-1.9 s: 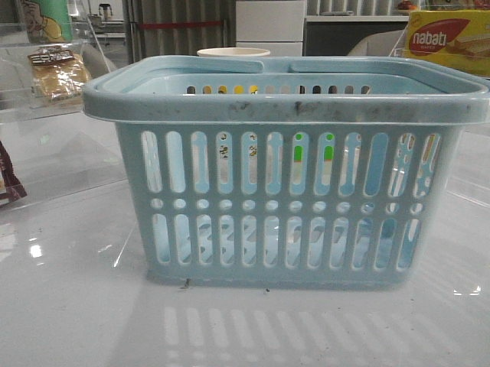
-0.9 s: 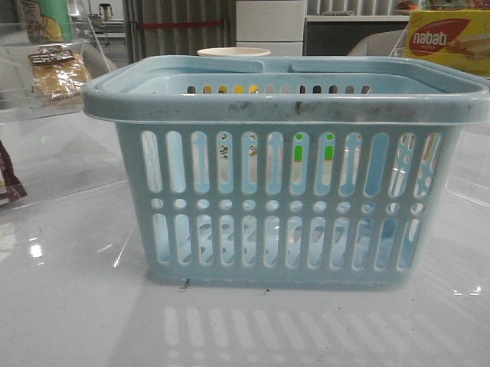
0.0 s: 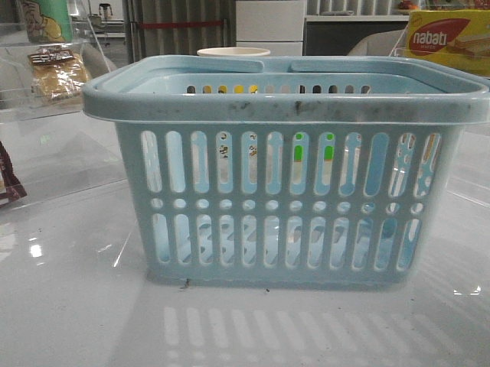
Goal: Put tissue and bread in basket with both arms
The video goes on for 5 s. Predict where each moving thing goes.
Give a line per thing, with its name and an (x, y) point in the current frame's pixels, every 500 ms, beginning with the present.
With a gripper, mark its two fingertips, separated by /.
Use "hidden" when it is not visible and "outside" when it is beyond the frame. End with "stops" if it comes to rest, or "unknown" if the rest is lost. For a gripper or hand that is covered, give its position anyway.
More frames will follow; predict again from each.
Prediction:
black tissue pack: hidden hidden hidden hidden hidden hidden hidden (360, 15) (325, 74) (333, 177) (354, 220)
right gripper: outside outside outside outside outside outside outside outside (294, 106)/(328, 104) (310, 52)/(355, 53) outside

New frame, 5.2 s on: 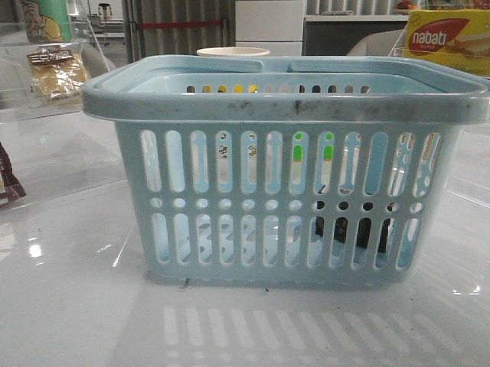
bread in clear wrapper: (59, 74) (59, 74) (59, 74) (59, 74) (59, 70) (59, 63) (61, 46) (105, 15) (225, 11) (243, 135) (220, 198)
left gripper: outside outside (0, 44)/(22, 43) (7, 66)/(53, 65) (19, 74)/(69, 72) (34, 65)/(62, 60) (44, 59)/(57, 52) outside outside (218, 49)/(244, 57) (205, 39)/(250, 50)

